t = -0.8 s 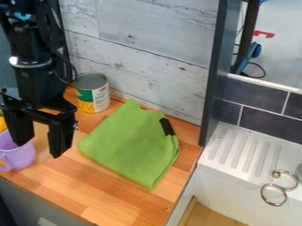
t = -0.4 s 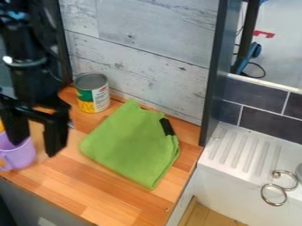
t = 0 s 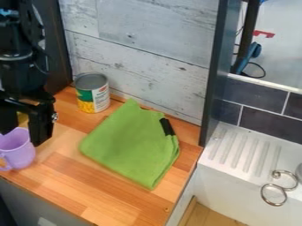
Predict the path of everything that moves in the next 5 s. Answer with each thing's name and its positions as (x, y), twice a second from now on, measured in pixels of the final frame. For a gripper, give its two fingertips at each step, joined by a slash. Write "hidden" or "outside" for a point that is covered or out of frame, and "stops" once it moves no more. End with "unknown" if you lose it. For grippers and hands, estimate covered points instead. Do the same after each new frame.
purple plastic cup: (15, 150) (15, 150) (15, 150) (15, 150) (15, 150) (11, 149) (21, 124) (73, 155) (96, 179) (106, 193) (109, 200)
black robot gripper: (6, 133)/(37, 144) (2, 133)/(31, 145) (2, 135)/(28, 147) (8, 141)/(32, 153) (14, 148)/(35, 159) (14, 151)/(26, 158) (26, 130)/(33, 135) (78, 165)/(85, 170) (100, 192)/(106, 198) (110, 209)/(115, 215) (113, 215)/(120, 223)

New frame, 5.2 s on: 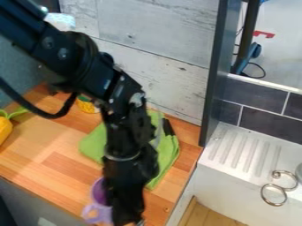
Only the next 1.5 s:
black robot gripper: (112, 215)/(121, 224) (82, 184)/(101, 206) (27, 152)/(55, 175) (0, 135)/(13, 152)

